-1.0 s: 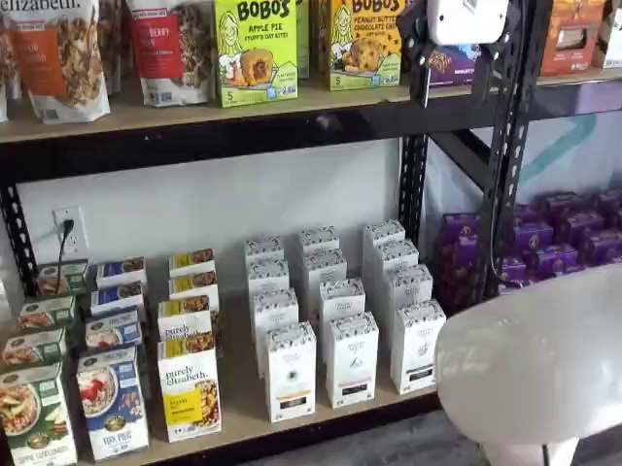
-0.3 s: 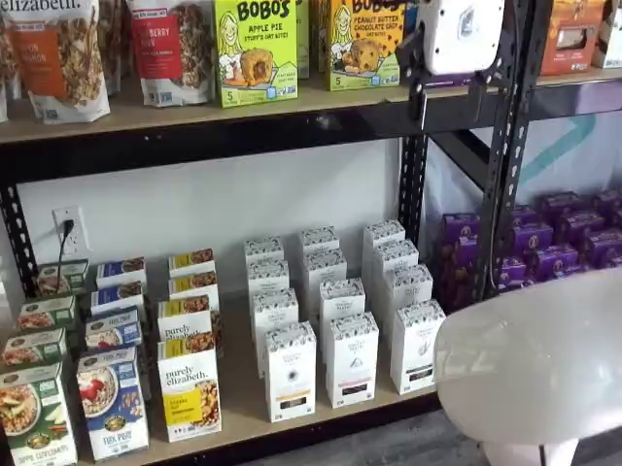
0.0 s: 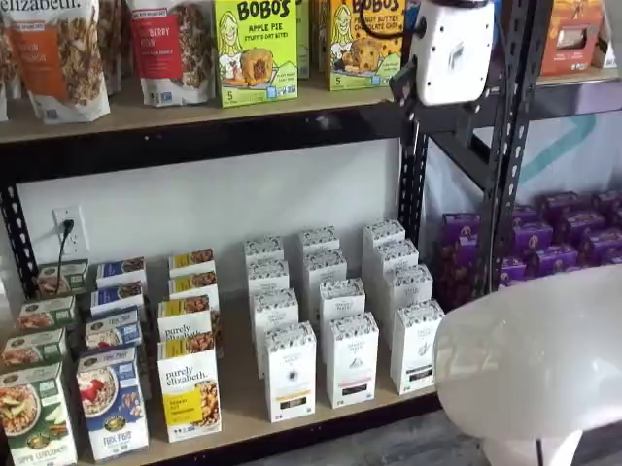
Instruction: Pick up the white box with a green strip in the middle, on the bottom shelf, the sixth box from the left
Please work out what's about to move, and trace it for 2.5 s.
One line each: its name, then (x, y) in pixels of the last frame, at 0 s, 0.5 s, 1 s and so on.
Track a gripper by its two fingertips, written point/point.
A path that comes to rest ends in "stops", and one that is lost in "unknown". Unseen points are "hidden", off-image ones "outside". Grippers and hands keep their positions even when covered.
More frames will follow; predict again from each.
robot gripper: (412, 155)/(467, 152) (396, 206)/(446, 203) (387, 250)/(434, 247) (384, 289)/(430, 284) (378, 307)/(421, 301) (371, 325)/(412, 318)

